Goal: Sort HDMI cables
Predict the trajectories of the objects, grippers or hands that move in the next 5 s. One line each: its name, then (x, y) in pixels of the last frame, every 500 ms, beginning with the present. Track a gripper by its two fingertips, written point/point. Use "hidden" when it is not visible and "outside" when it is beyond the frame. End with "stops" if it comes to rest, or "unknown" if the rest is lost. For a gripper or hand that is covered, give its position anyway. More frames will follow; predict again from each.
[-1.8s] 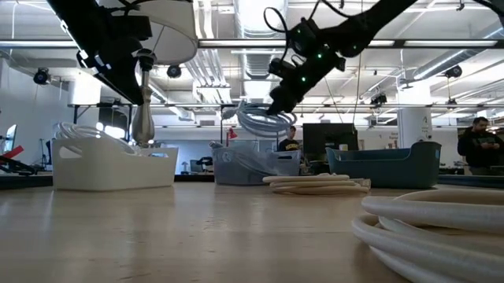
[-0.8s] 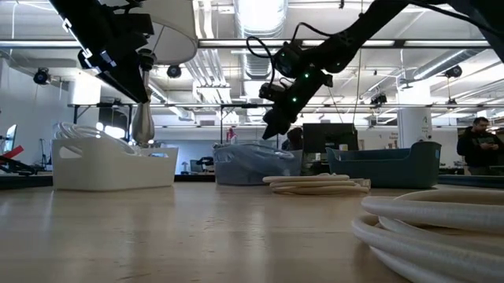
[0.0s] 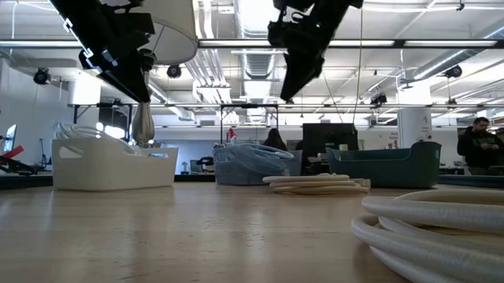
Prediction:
coiled beige HDMI cable: (317, 185) (317, 185) (317, 185) (316, 181) (319, 173) (340, 148) (361, 123) (379, 119) (389, 144) (385, 153) (381, 158)
robot's right gripper: (283, 99)/(285, 100) (320, 147)/(317, 150) (317, 174)/(314, 176) (326, 196)/(323, 195) (304, 173)/(304, 173) (306, 124)/(305, 123) (344, 123)/(344, 122) (373, 147)/(373, 145) (380, 167)/(380, 165) (379, 170)/(380, 164) (358, 159)/(359, 152)

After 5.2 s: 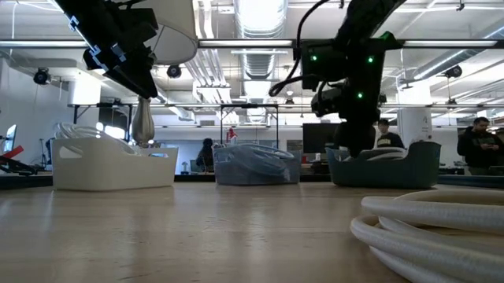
coiled beige HDMI cable: hidden hidden hidden hidden hidden hidden hidden (159, 106) (168, 99) (181, 92) (187, 89)
robot's left gripper: (150, 96)/(156, 95) (161, 92)/(164, 90) (123, 114)/(115, 107) (3, 143)/outside outside outside (38, 161)/(33, 160) (161, 52)/(162, 52) (160, 65)/(160, 66) (169, 65)/(170, 66) (176, 59)/(177, 59)
robot's right gripper: (353, 155)/(355, 149) (326, 139)/(328, 135) (303, 133)/(304, 134) (271, 102)/(270, 106) (257, 89)/(254, 97) (237, 56)/(234, 65) (229, 41)/(224, 53) (217, 54)/(217, 71) (214, 46)/(215, 63) (212, 43)/(213, 59) (211, 48)/(213, 60)

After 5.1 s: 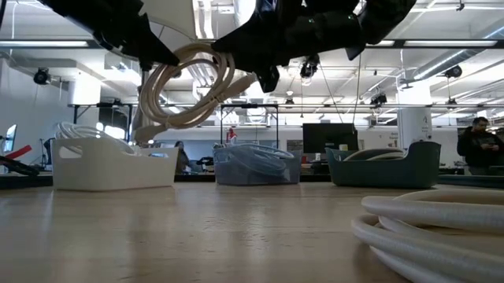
coiled beige HDMI cable: (188, 88) (193, 97) (235, 111) (334, 94) (352, 117) (366, 134) (374, 139) (379, 149) (380, 153) stops
robot's left gripper: (177, 59)/(178, 59) (176, 61)/(178, 61) (176, 62)/(178, 62) (176, 63)/(179, 63) (176, 63)/(179, 63) (176, 63)/(179, 63) (176, 63)/(179, 63) (177, 64)/(179, 64) (177, 64)/(179, 64) (177, 64)/(180, 65) (193, 43)/(197, 41)
robot's right gripper: (212, 51)/(213, 61) (217, 74)/(218, 75) (240, 77)/(241, 78) (335, 70)/(336, 70) (366, 99)/(368, 99) (369, 118)/(372, 119) (384, 122)/(391, 122) (394, 116)/(403, 115) (370, 103)/(379, 104) (333, 27)/(326, 47) (407, 61)/(383, 90)

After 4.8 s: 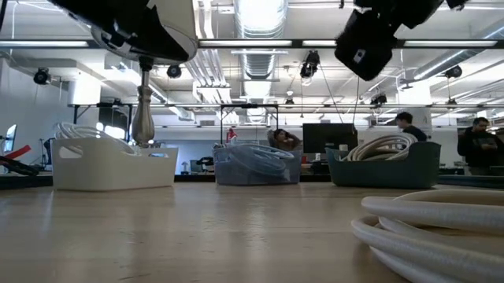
coiled beige HDMI cable: (449, 236) (449, 236) (444, 237) (445, 229) (444, 208) (417, 173) (389, 137) (381, 129) (386, 139) stops
robot's left gripper: (183, 57)/(186, 57) (199, 29)/(203, 28) (204, 27)/(207, 28) (208, 25)/(210, 25) (207, 26)/(210, 25) (207, 27)/(210, 26) (206, 30)/(209, 29) stops
robot's right gripper: (354, 10)/(338, 42) (474, 132)/(430, 149) (445, 206)/(412, 203) (417, 229)/(401, 224) (391, 166)/(390, 166) (338, 85)/(338, 85) (370, 95)/(370, 94) (400, 120)/(401, 118) (390, 118)/(394, 113) (368, 101)/(374, 100) (463, 94)/(463, 99)

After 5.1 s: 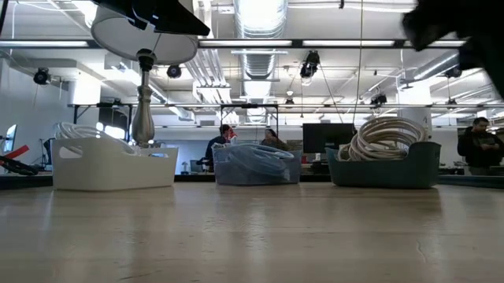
coiled light blue HDMI cable: hidden hidden hidden hidden hidden hidden (438, 119) (352, 115) (267, 112) (267, 123) (266, 134)
robot's left gripper: (206, 32)/(208, 32) (208, 27)/(211, 28) (212, 30)/(216, 30) (215, 29)/(218, 29) (215, 29)/(218, 29) (215, 30)/(218, 31) (214, 33)/(217, 34) (214, 34)/(217, 35) (214, 35)/(217, 36) stops
robot's right gripper: outside outside outside outside outside outside (415, 127)/(414, 127) (311, 77)/(311, 77) (283, 105)/(284, 105) (283, 118)/(283, 118) (287, 128)/(289, 127)

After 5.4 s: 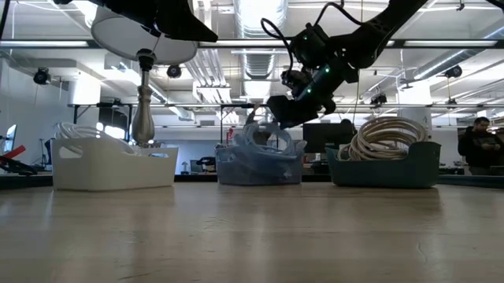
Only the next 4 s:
robot's left gripper: (213, 38)/(216, 39) (211, 39)/(214, 41) (190, 32)/(194, 32) (156, 39)/(157, 36) (140, 41)/(138, 37) (128, 38)/(124, 33) (123, 45)/(119, 41) (123, 65)/(119, 61) (123, 65)/(119, 61)
robot's right gripper: (281, 128)/(288, 127) (267, 120)/(274, 119) (275, 89)/(278, 89) (325, 47)/(327, 51) (355, 31)/(353, 37) (377, 36)/(372, 42) (395, 25)/(386, 31) (396, 38)/(388, 44) (398, 63)/(389, 69)

